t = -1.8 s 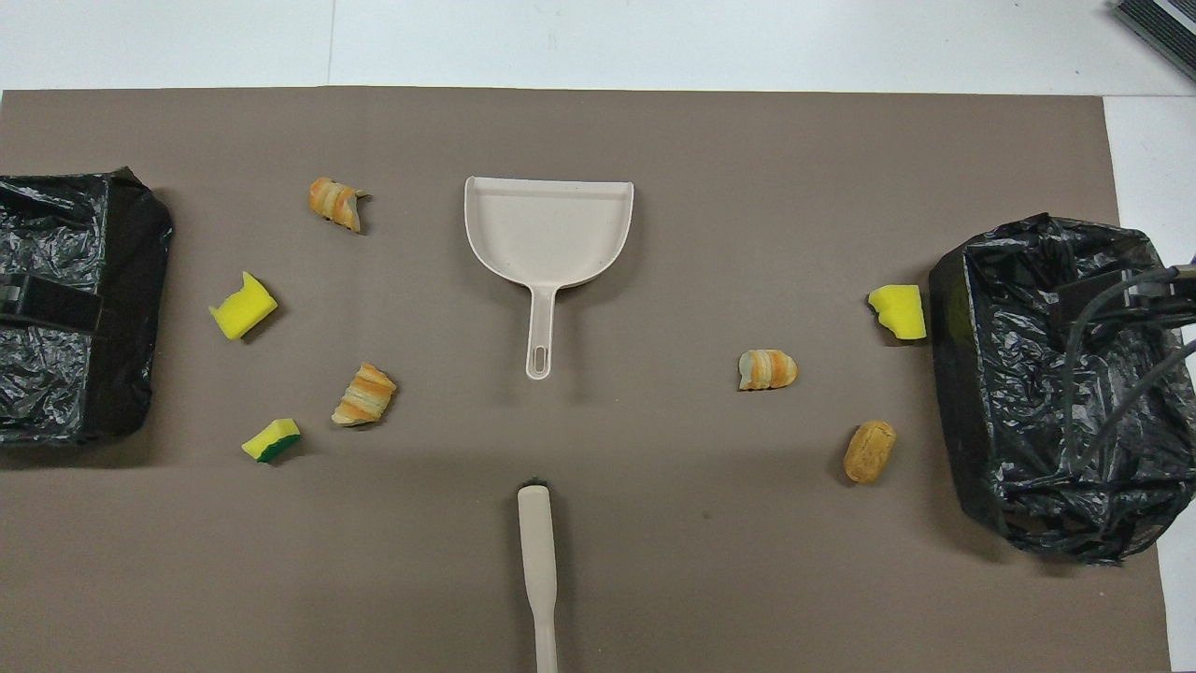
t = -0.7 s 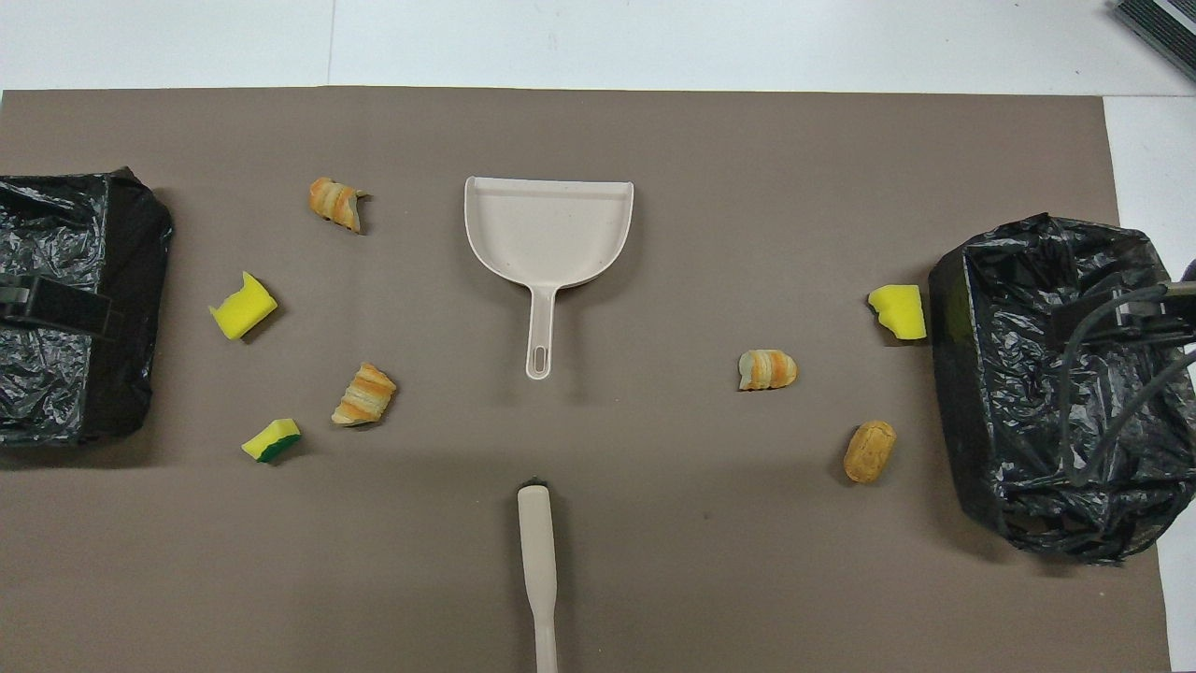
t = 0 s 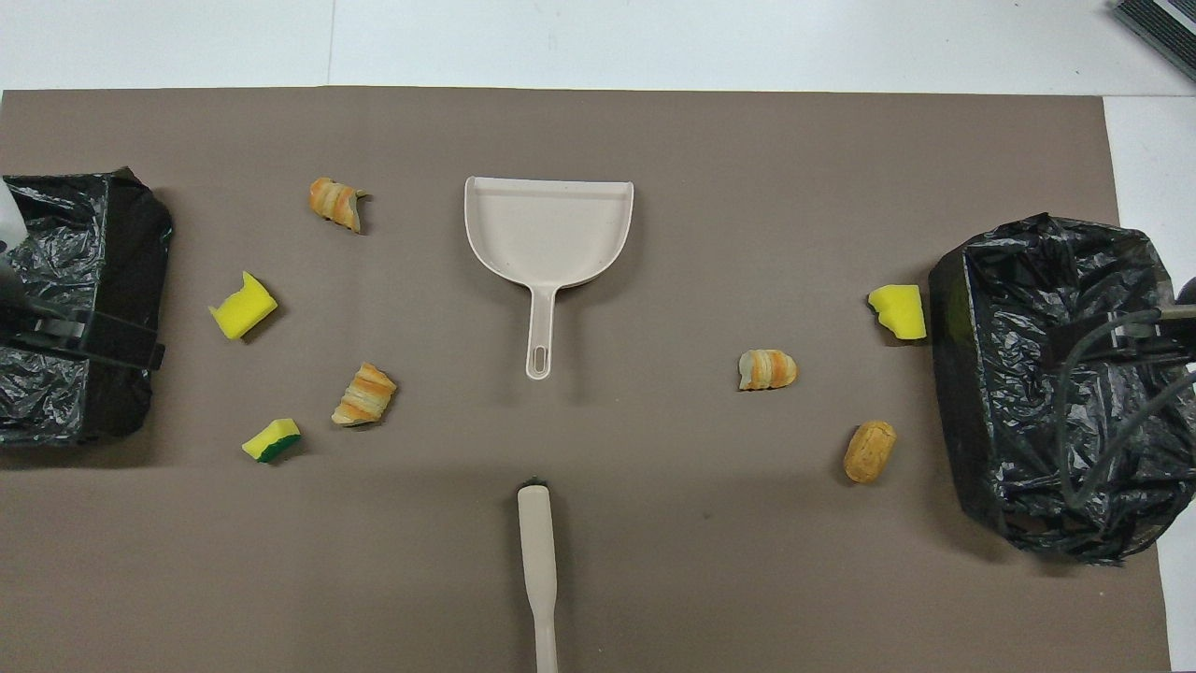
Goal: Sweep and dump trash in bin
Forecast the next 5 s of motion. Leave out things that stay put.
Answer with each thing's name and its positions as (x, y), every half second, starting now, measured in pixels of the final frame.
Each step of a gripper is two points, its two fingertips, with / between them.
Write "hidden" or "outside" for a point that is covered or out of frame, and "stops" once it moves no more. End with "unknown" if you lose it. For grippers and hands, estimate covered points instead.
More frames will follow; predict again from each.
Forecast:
beige hand brush: (540, 591) (540, 591) (540, 591) (540, 591) (540, 591) (530, 585) (404, 430) (319, 302) (250, 195) (242, 165) (259, 221)
striped croissant piece: (336, 204) (336, 204) (336, 204) (336, 204) (336, 204) (336, 204) (336, 204) (336, 204) (336, 204) (336, 204) (344, 243)
robot's left gripper: (155, 358)/(51, 341) (329, 442)/(237, 420) (481, 535)/(397, 517) (574, 624)/(499, 614) (564, 635)/(522, 632) (521, 593)/(501, 592) (409, 470)/(389, 465) (299, 330)/(281, 318) (213, 210)/(200, 192) (212, 180)/(204, 162) (223, 230)/(218, 212)
robot's right gripper: (1151, 358)/(1049, 359) (1150, 358)/(1049, 359) (1150, 357)/(1049, 360) (1086, 352)/(989, 366) (892, 341)/(806, 351) (771, 359)/(687, 362) (746, 359)/(663, 359) (650, 392)/(568, 394) (588, 362)/(516, 357) (566, 341)/(509, 336) (548, 337)/(525, 335)

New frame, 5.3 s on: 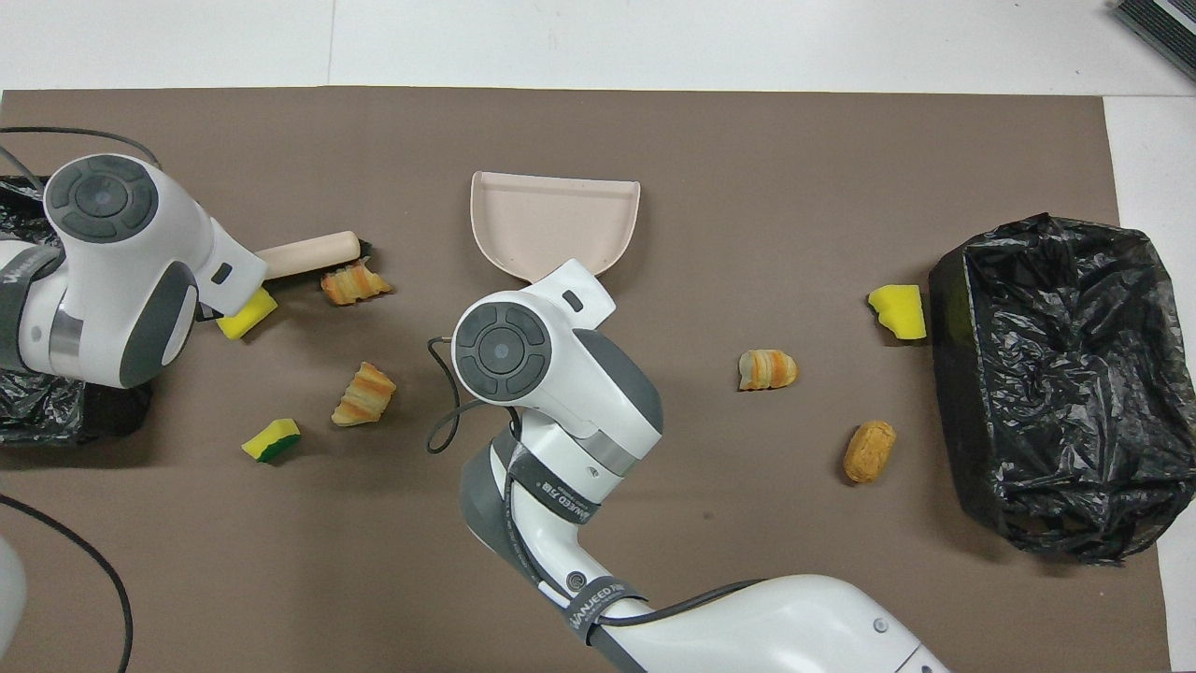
beige dustpan: (553, 247) (553, 247) (553, 247) (562, 235) (595, 232) (646, 289) (652, 333) (649, 360) (645, 364) stops
beige hand brush: (260, 267) (271, 320) (203, 360) (172, 407) (198, 436) (308, 417) (340, 419) (329, 451) (360, 443) (392, 433) (409, 432)
striped croissant piece: (353, 284) (361, 321) (361, 322) (361, 322) (366, 320) (381, 316) (392, 313) stops
striped croissant piece: (364, 394) (364, 394) (364, 394) (364, 394) (369, 393) (382, 388) (397, 384) (400, 383) (407, 380) (414, 376) (435, 374)
yellow sponge piece: (243, 307) hidden (239, 338) (239, 338) (261, 329) (325, 301) (342, 287) stops
small yellow-green sponge piece: (271, 441) (271, 441) (271, 441) (271, 441) (290, 436) (346, 422) (373, 433) (388, 450) (405, 433) (421, 414) (441, 416)
robot's left gripper: (218, 284)/(214, 266) (227, 350)/(217, 332) (168, 418)/(147, 408) (153, 458)/(129, 459) (212, 467)/(190, 471) (337, 441)/(317, 447) (378, 436)/(359, 442) (352, 472)/(333, 483) (386, 518)/(370, 532) (429, 455)/(415, 469) (443, 448)/(425, 454)
robot's right gripper: (554, 335)/(524, 333) (561, 332)/(520, 329) (554, 332)/(531, 330) (587, 295)/(564, 300) (672, 292)/(653, 308) (747, 298)/(739, 321) (753, 316)/(754, 340) (755, 339)/(757, 362) stops

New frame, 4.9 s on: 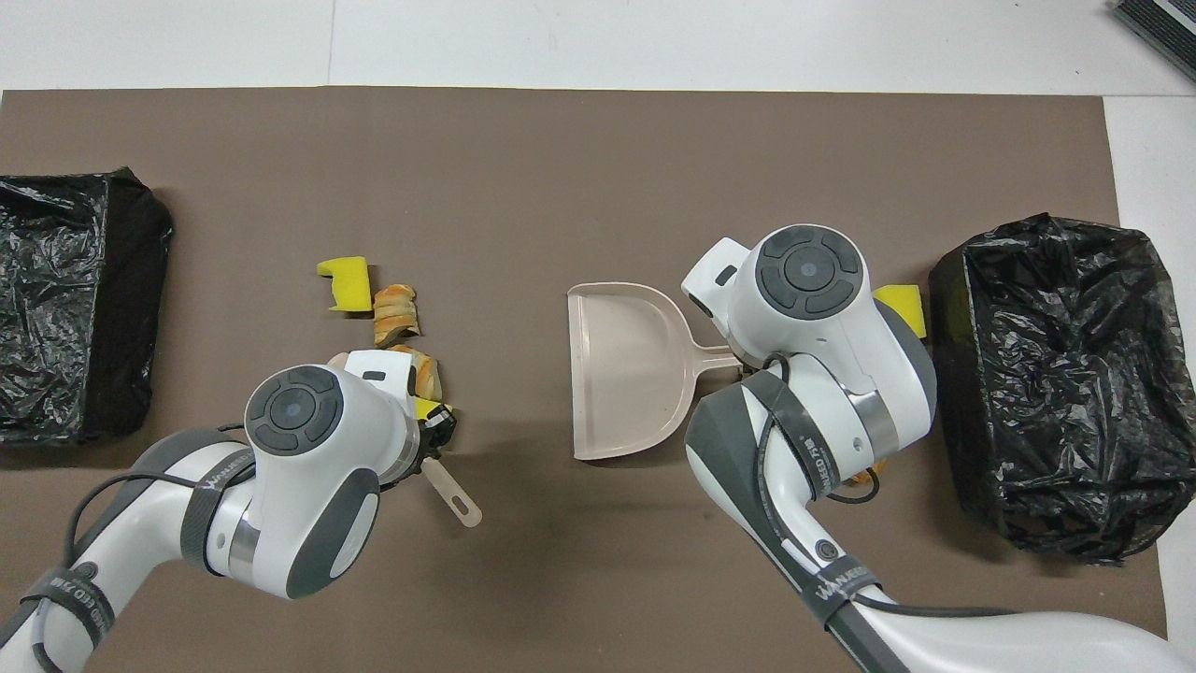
beige hand brush: (394, 430) (471, 443) (553, 482) (483, 426) (380, 351) (256, 297) (247, 293) (296, 308) (440, 369) (558, 424) (579, 425)
striped croissant piece: (394, 312) (407, 301) (407, 301) (407, 301) (407, 301) (407, 301) (407, 301) (407, 301) (517, 331) (607, 360) hidden
striped croissant piece: (417, 376) (512, 368) (619, 372) (636, 369) (647, 365) (650, 365) (650, 365) (649, 365) (648, 365) (658, 367) (660, 368)
yellow sponge piece: (346, 284) (346, 284) (346, 284) hidden hidden (346, 284) (346, 284) (358, 290) (491, 360) hidden hidden
small yellow-green sponge piece: (424, 411) (510, 433) (612, 418) (627, 413) (638, 410) (641, 409) (641, 409) (639, 409) (639, 409) (647, 415) (649, 415)
robot's left gripper: (439, 445)/(422, 454) (486, 470)/(467, 472) (565, 515)/(546, 513) (544, 499)/(523, 497) (390, 394)/(370, 391) (255, 332)/(235, 327) (250, 328)/(230, 323) (323, 354)/(305, 347) (452, 405)/(434, 400) (571, 455)/(552, 452) (577, 454)/(556, 453)
robot's right gripper: (747, 342)/(749, 366) (723, 353)/(725, 377) (725, 355)/(726, 379) (754, 345)/(755, 368) stops

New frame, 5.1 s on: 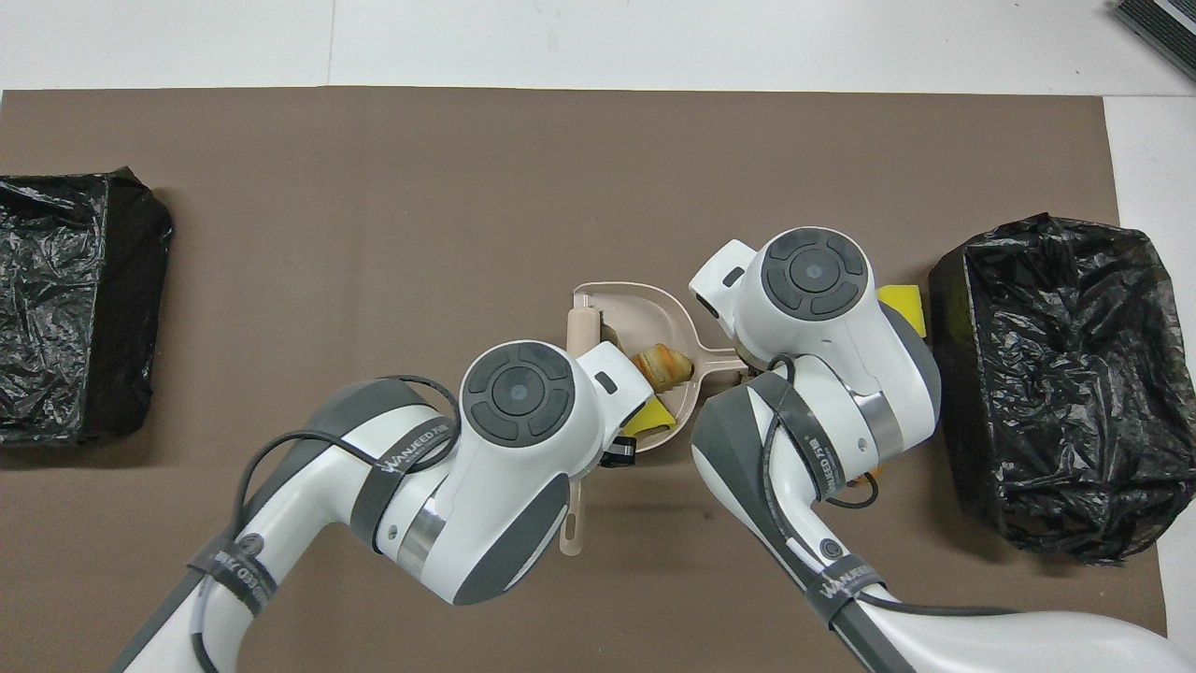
beige dustpan: (647, 368) (636, 361) (635, 365) (636, 368) (638, 370) (647, 365) (648, 365) (684, 361) (765, 355) (880, 354) (1030, 364)
beige hand brush: (579, 423) (515, 441) (496, 440) (537, 443) (590, 458) (586, 458) (580, 461) (540, 535) (519, 601) (531, 606) (533, 602)
striped croissant piece: hidden (566, 323) (564, 328) (591, 342) (622, 355) (607, 352) (605, 351) (629, 354) (696, 351) (805, 345) (949, 348)
striped croissant piece: (660, 368) (641, 361) (642, 366) (648, 371) (654, 374) (656, 369) (656, 368) (688, 362) (763, 355) (874, 355) (1024, 362)
yellow sponge piece: hidden hidden (553, 385) hidden hidden hidden hidden (673, 421) (724, 417) (838, 414) (983, 419)
small yellow-green sponge piece: (648, 415) (627, 408) (629, 412) (638, 413) (649, 413) (652, 408) (652, 408) (688, 410) (768, 409) (881, 408) (1031, 417)
robot's left gripper: (562, 457)/(540, 456) (528, 474)/(506, 473) (500, 453)/(480, 453) (536, 458)/(517, 456) (603, 489)/(583, 487) (596, 487)/(575, 488) (580, 511)/(557, 511) (515, 601)/(493, 603) (538, 652)/(517, 654) (543, 646)/(524, 649) (559, 628)/(505, 632)
robot's right gripper: (752, 344)/(753, 368) (742, 345)/(743, 368) (743, 351)/(744, 373) (743, 352)/(744, 375) (745, 352)/(746, 375) (756, 348)/(756, 371) (754, 350)/(755, 372) (782, 332)/(786, 355) (880, 324)/(886, 348) (1008, 317)/(1015, 343) (1182, 339)/(1189, 366)

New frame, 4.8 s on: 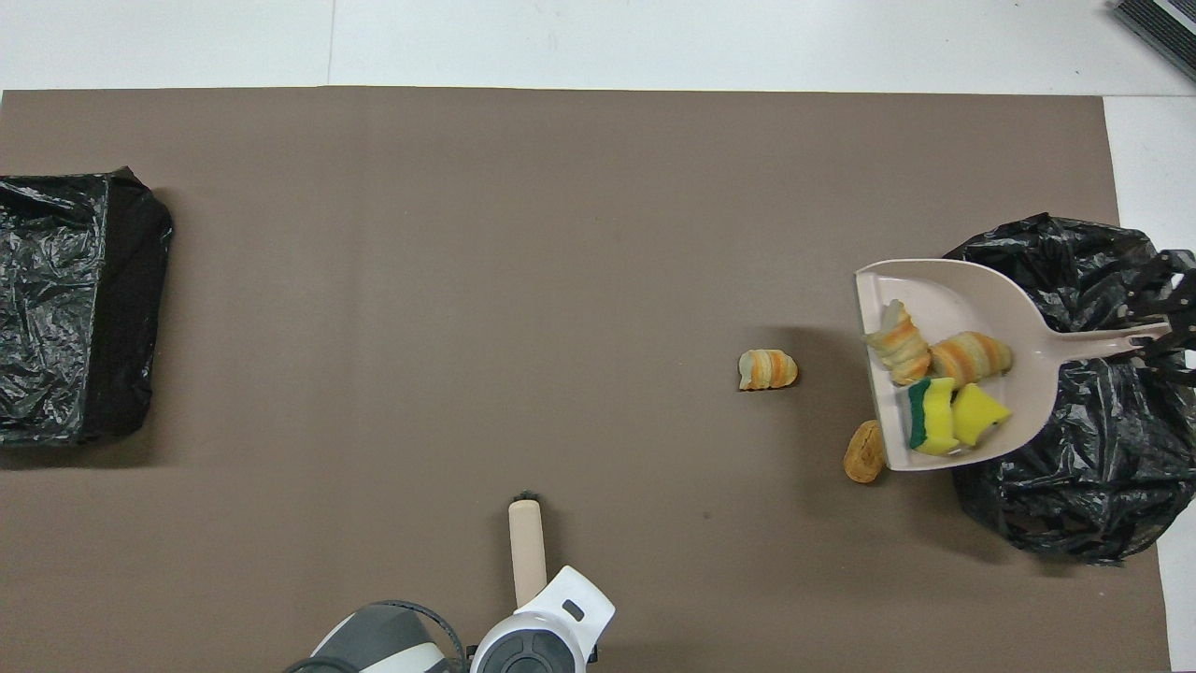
beige dustpan: (977, 359) (1131, 374) (1145, 383) (1178, 390) (1169, 382) (1053, 337) (901, 292) (783, 281) (701, 285) (573, 312) (538, 307)
striped croissant piece: (899, 344) (1047, 355) (1008, 371) (1000, 372) (1000, 372) hidden (1000, 372) hidden hidden (1000, 372) (1000, 372)
striped croissant piece: (970, 357) (1127, 372) (1110, 370) (1063, 367) (1067, 369) hidden (1069, 370) hidden (1069, 370) stops
yellow sponge piece: (933, 415) (1080, 426) (1059, 432) (1023, 432) (1020, 432) (1020, 432) (1020, 432) hidden (1020, 432) stops
small yellow-green sponge piece: (977, 413) (1134, 424) (1121, 421) (1076, 416) (1071, 418) hidden (1071, 419) hidden (1071, 419) stops
robot's left gripper: (551, 644)/(517, 647) (519, 552)/(441, 554) (341, 443)/(246, 436) (231, 381)/(130, 371) (191, 343)/(85, 325) stops
robot's right gripper: (1121, 333)/(1128, 360) outside outside outside outside outside (1037, 329)/(1024, 355) (867, 357)/(845, 374) (710, 381)/(685, 388) (581, 400)/(557, 402) (542, 395)/(518, 395)

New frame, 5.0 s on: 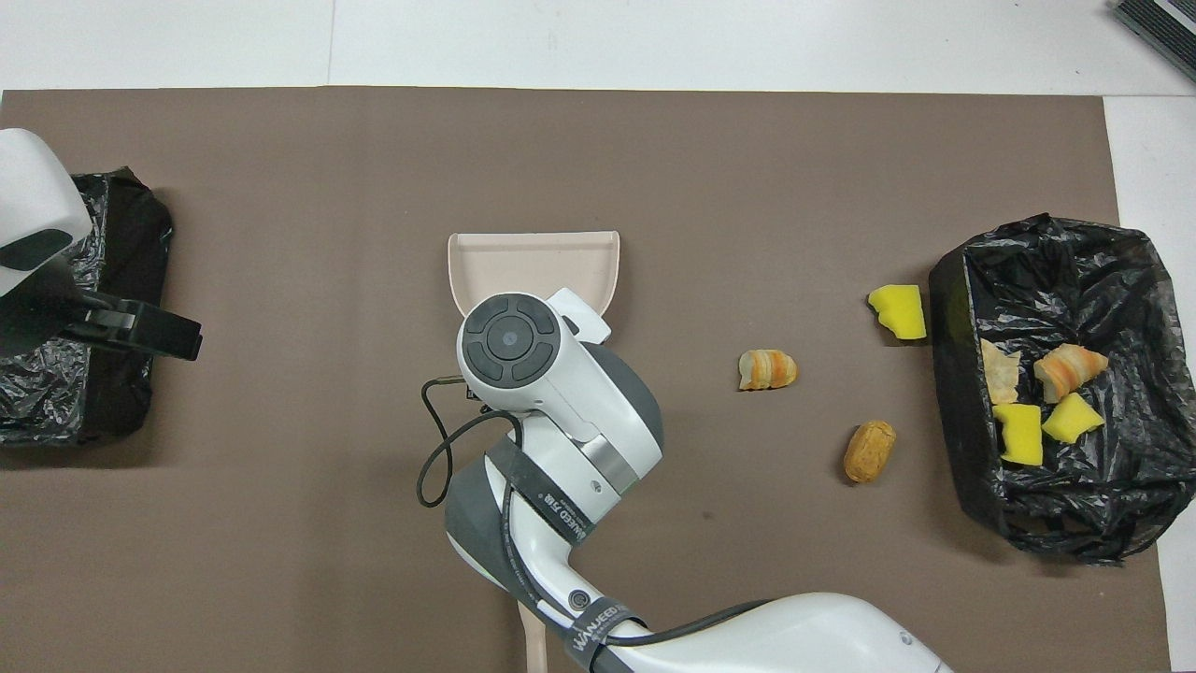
beige dustpan: (534, 307) (534, 305) (534, 305) (534, 305) (534, 305) (532, 295) (503, 315) (481, 342) (485, 361) (502, 374) (510, 381)
beige hand brush: (533, 602) (533, 602) (533, 602) (533, 602) (533, 602) (533, 602) (533, 602) (551, 575) (637, 515) (769, 443) (837, 406)
robot's left gripper: (188, 345)/(82, 326) (196, 342)/(91, 322) (352, 330)/(264, 313) (541, 369)/(468, 361) (557, 379)/(496, 374) (531, 369)/(508, 365) (470, 381)/(450, 368) (406, 383)/(396, 361) (394, 381)/(392, 357) (421, 395)/(420, 371) (420, 396)/(419, 372)
robot's right gripper: (542, 394)/(519, 394) (556, 384)/(500, 384) (582, 454)/(504, 458) (616, 542)/(541, 553) (599, 649)/(523, 659) outside (552, 671)/outside (544, 658)/(524, 660) (640, 599)/(618, 597) (778, 503)/(757, 500) (897, 421)/(875, 422)

